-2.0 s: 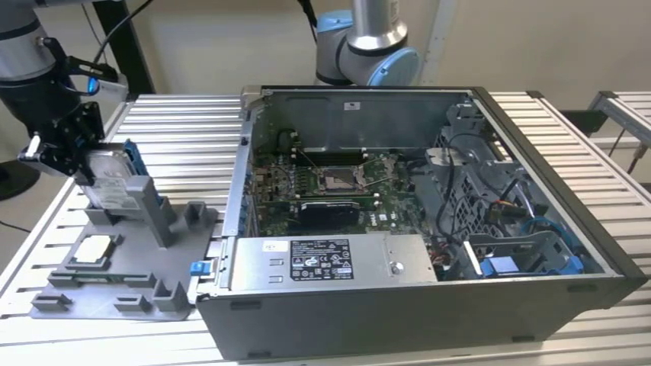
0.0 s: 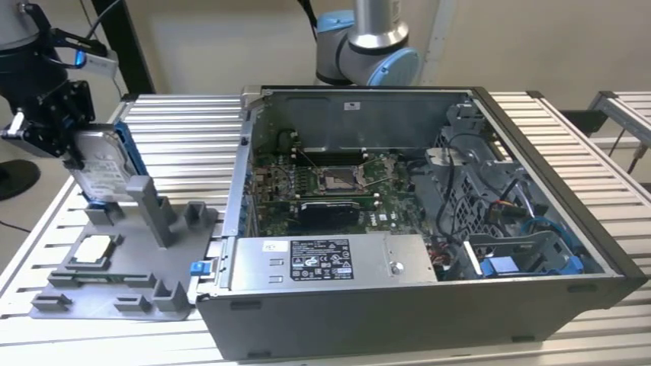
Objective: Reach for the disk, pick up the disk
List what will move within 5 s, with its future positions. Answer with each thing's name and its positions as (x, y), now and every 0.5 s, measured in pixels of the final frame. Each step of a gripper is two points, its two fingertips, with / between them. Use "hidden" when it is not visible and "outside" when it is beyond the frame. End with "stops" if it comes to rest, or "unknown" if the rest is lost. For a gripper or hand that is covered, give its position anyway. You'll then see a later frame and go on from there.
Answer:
hard disk in blue caddy: (108, 166) (106, 161) (104, 157) (102, 152) (100, 147) (97, 142) (94, 136) (92, 132) (88, 125) (85, 119) (81, 114)
gripper: (85, 161)/(85, 161) (82, 157)/(82, 157) (80, 153)/(80, 153) (77, 149)/(77, 149) (74, 143)/(74, 143) (71, 138)/(71, 138) (68, 132)/(68, 132) (64, 127)/(64, 127) (61, 121)/(61, 121) (57, 116)/(57, 116) (53, 109)/(53, 109)

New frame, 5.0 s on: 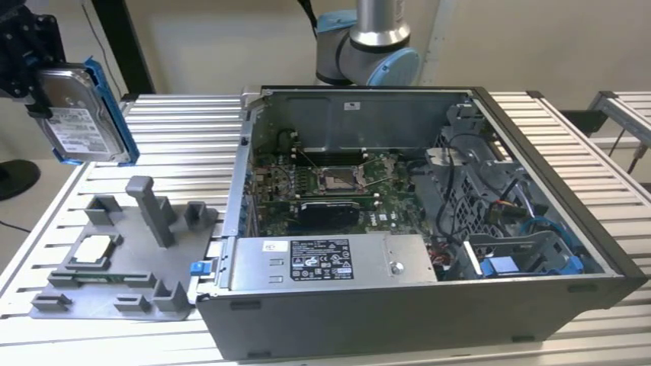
hard disk in blue caddy: (81, 114) (77, 105) (73, 97) (69, 88) (65, 80) (60, 71) (54, 60) (54, 56) (54, 52) (54, 47) (59, 46)
gripper: (53, 109)/(53, 109) (49, 102)/(49, 102) (44, 94)/(44, 94) (38, 85)/(38, 85) (33, 76)/(33, 76) (27, 66)/(27, 66) (21, 56)/(21, 56) (15, 46)/(15, 46) (12, 41)/(12, 41) (16, 41)/(16, 41) (28, 41)/(28, 41)

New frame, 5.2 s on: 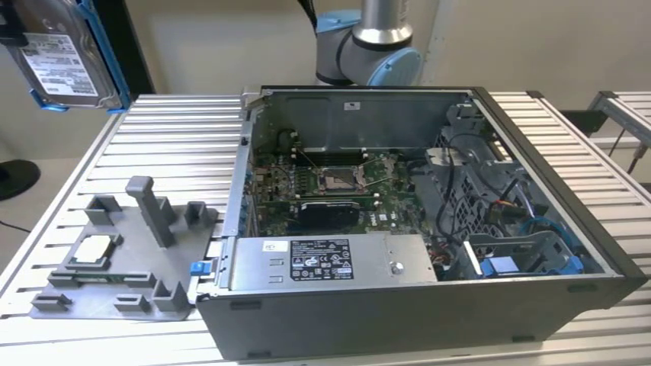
hard disk in blue caddy: (63, 46) (77, 46) (91, 46) (104, 46) (117, 46) (130, 46) (144, 45) (158, 45) (172, 45) (186, 45) (200, 45)
gripper: (33, 41)/(33, 41) (47, 41)/(47, 41) (60, 41)/(60, 41) (75, 41)/(75, 41) (92, 41)/(92, 41) (106, 40)/(106, 40) (122, 40)/(122, 40) (137, 40)/(137, 40) (153, 40)/(153, 40) (168, 40)/(168, 40) (183, 40)/(183, 40)

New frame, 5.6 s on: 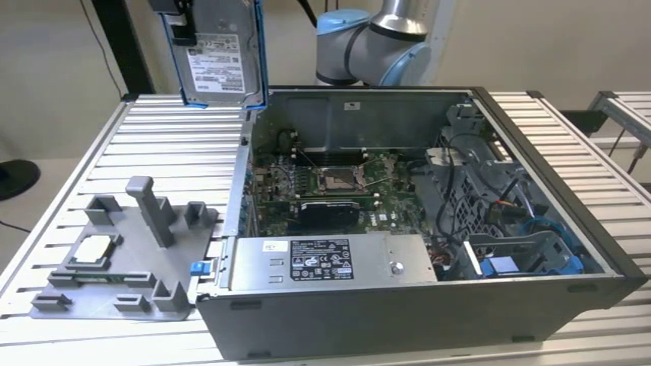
hard disk in blue caddy: (217, 45) (231, 44) (245, 44) (259, 44) (274, 44) (287, 44) (301, 44) (315, 44) (329, 44) (342, 44) (353, 44)
gripper: (201, 40)/(201, 40) (217, 40)/(217, 40) (232, 40)/(232, 40) (247, 40)/(247, 40) (261, 40)/(261, 40) (276, 40)/(276, 40) (290, 40)/(290, 40) (304, 40)/(304, 40) (317, 40)/(317, 40) (329, 40)/(329, 40) (340, 40)/(340, 40)

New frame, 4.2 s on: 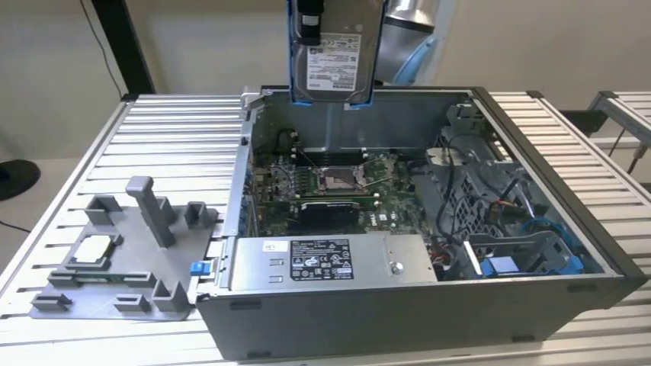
hard disk in blue caddy: (335, 44) (346, 44) (357, 44) (367, 44) (380, 43) (393, 43) (407, 43) (420, 43) (433, 43) (444, 43) (455, 43)
gripper: (322, 40)/(322, 40) (334, 40)/(334, 40) (345, 40)/(345, 40) (356, 39)/(356, 39) (367, 39)/(367, 39) (380, 39)/(380, 39) (394, 39)/(394, 39) (407, 39)/(407, 39) (421, 39)/(421, 39) (435, 39)/(435, 39) (444, 39)/(444, 39)

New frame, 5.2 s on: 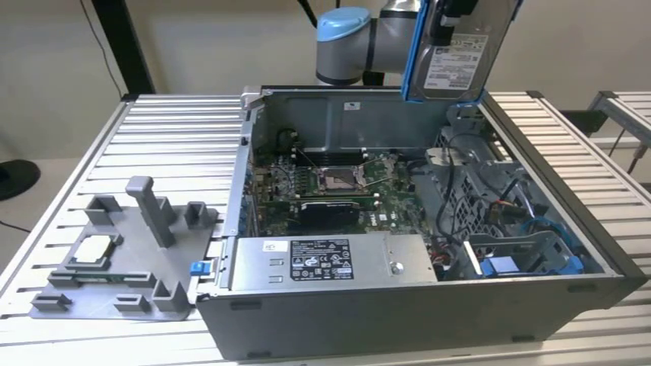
hard disk in blue caddy: (460, 43) (463, 43) (467, 43) (468, 43) (470, 43) (472, 45) (474, 48) (477, 51) (480, 54) (484, 58) (488, 61)
gripper: (446, 39)/(446, 39) (451, 39)/(451, 39) (455, 39)/(455, 39) (455, 39)/(455, 39) (456, 40)/(456, 40) (457, 42)/(457, 42) (459, 45)/(459, 45) (462, 47)/(462, 47) (464, 50)/(464, 50) (467, 54)/(467, 54) (471, 58)/(471, 58)

